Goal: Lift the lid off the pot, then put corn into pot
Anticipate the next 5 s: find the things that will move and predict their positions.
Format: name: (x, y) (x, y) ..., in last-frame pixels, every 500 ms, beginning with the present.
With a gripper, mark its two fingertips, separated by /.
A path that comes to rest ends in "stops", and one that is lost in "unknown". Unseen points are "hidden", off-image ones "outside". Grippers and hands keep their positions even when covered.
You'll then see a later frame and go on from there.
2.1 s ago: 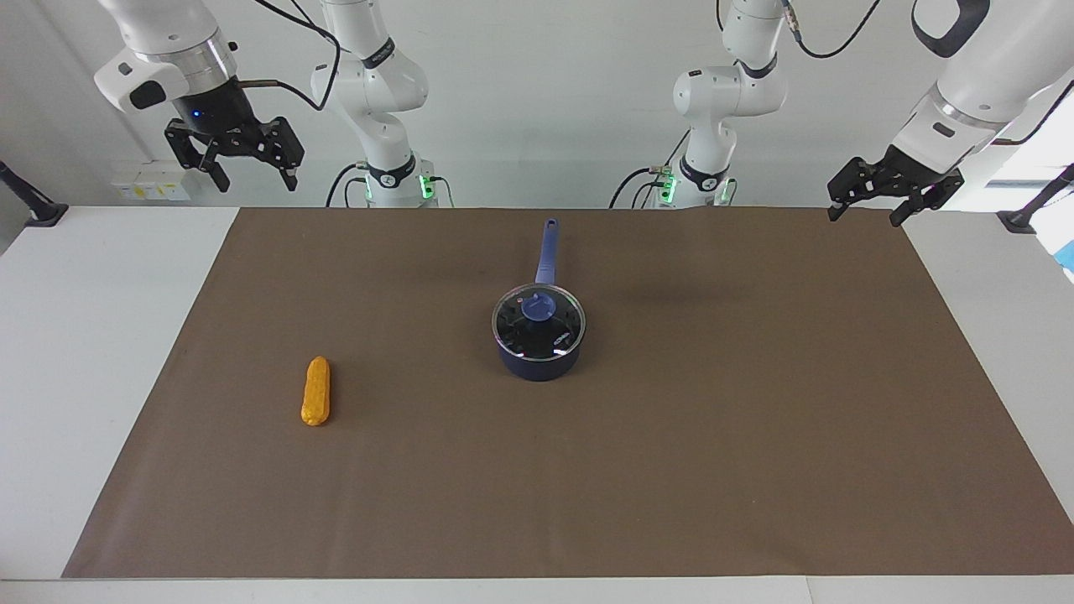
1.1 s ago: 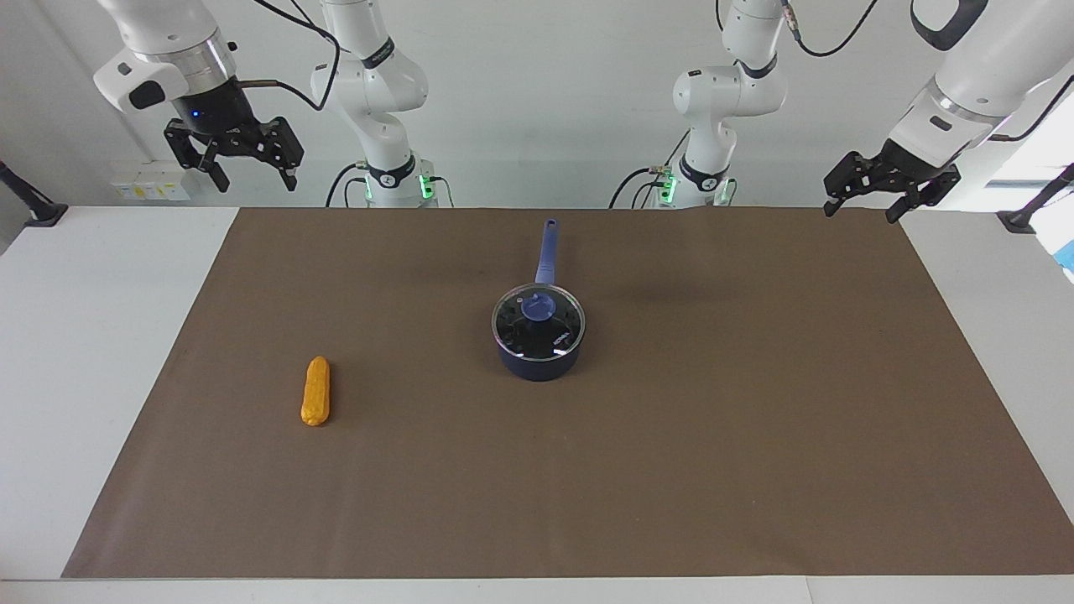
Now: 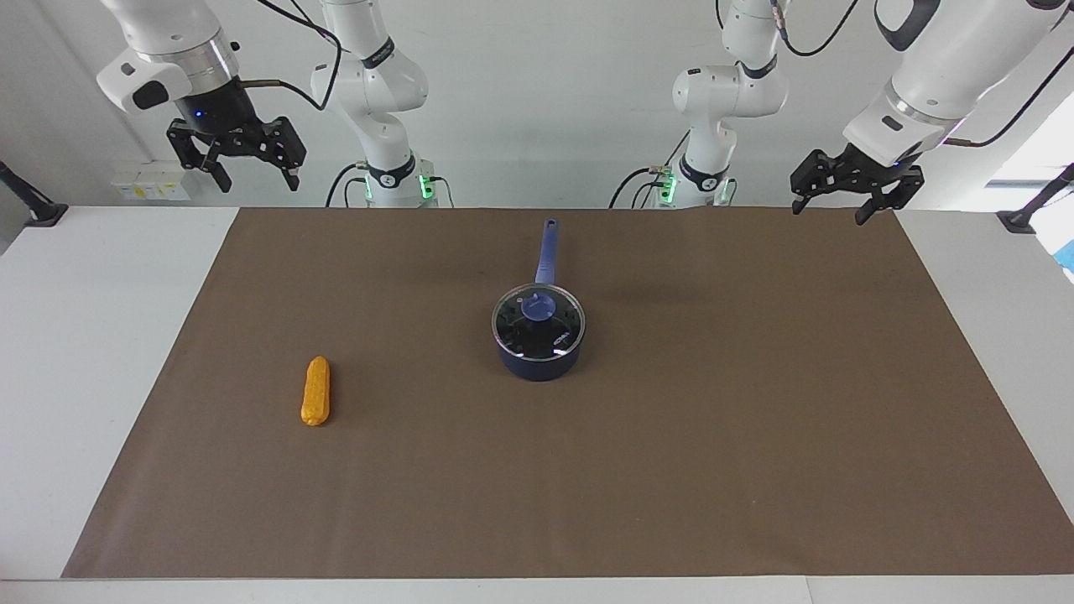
glass lid with blue knob: (539, 320) (539, 320) (539, 320) (539, 320) (539, 320) (539, 320) (539, 320) (539, 320) (538, 320) (539, 319) (564, 315)
robot's left gripper: (782, 209)/(841, 220) (718, 203)/(775, 220) (653, 219)/(708, 233) (606, 255)/(658, 268) (559, 281)/(608, 291) (536, 294)/(584, 302) (520, 309)/(567, 314) (520, 311)/(567, 315) (526, 314)/(558, 316) (527, 315)/(558, 316) (546, 304)/(579, 304)
robot's right gripper: (236, 188)/(299, 186) (243, 222)/(305, 220) (260, 308)/(317, 307) (271, 374)/(324, 374) (277, 405)/(328, 401) (285, 409)/(336, 404) (293, 411)/(335, 406) (304, 412)/(325, 409) (296, 414)/(319, 411) stops

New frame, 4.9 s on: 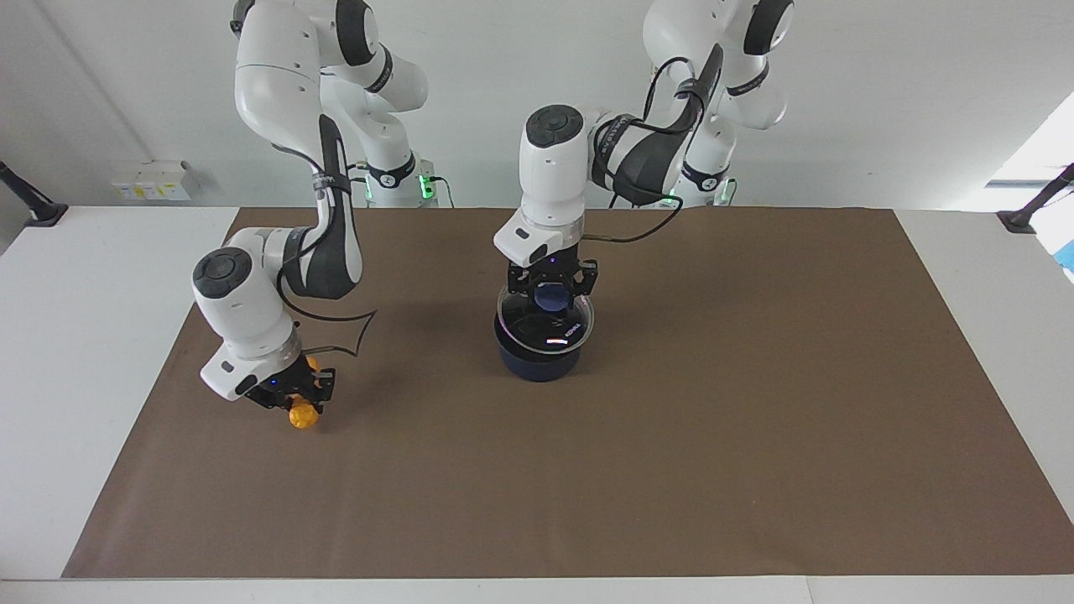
yellow corn cob: (305, 391) (313, 352) (399, 325) (498, 303) (529, 316) (537, 323) (540, 330) stops
glass lid with blue knob: (545, 314) (609, 317) (697, 336) (758, 340) (808, 332) (826, 335) stops
robot's left gripper: (536, 307)/(568, 307) (602, 309)/(637, 306) (686, 329)/(722, 326) (752, 337)/(786, 333) (805, 329)/(837, 329) (828, 332)/(859, 334) (825, 331)/(855, 334) (826, 331)/(874, 334) (818, 332)/(867, 332) (795, 321)/(844, 318) (793, 282)/(846, 284)
robot's right gripper: (295, 413)/(318, 410) (307, 362)/(332, 359) (388, 336)/(412, 333) (489, 311)/(511, 309) (520, 329)/(541, 327) (528, 335)/(548, 333) (530, 338)/(550, 336) (530, 341)/(550, 339) (519, 340)/(562, 335) (489, 321)/(539, 317) (393, 289)/(449, 288)

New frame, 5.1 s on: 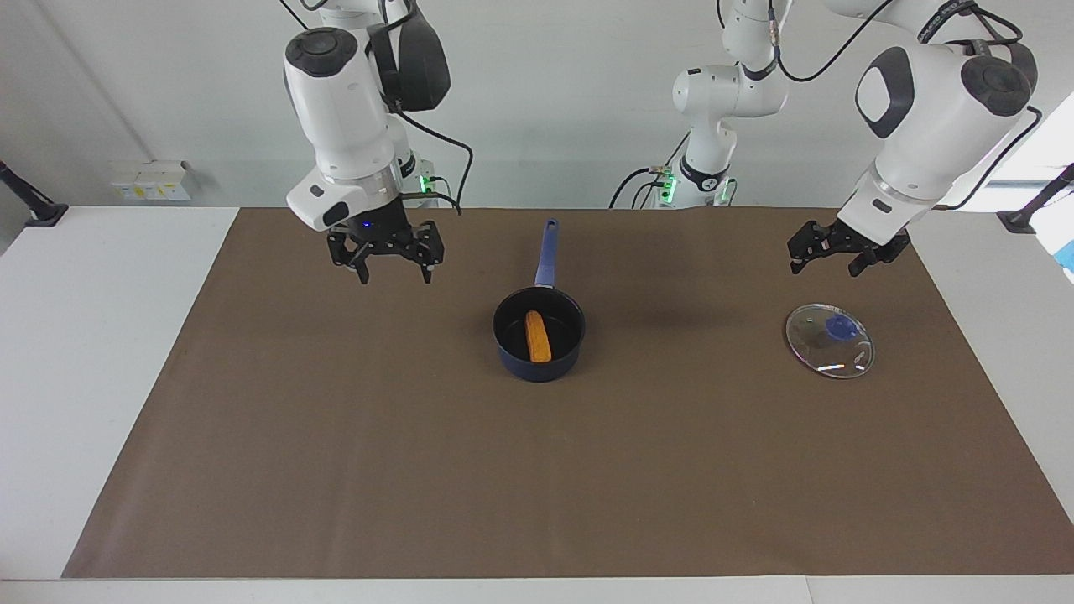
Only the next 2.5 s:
robot's left gripper: (798, 271)/(851, 273) (817, 236)/(873, 237) (815, 225)/(872, 227) (826, 209)/(886, 212) stops
robot's right gripper: (368, 280)/(425, 280) (299, 234)/(360, 234) (251, 199)/(314, 200) (239, 196)/(302, 198) (218, 187)/(281, 186) (220, 185)/(283, 184)

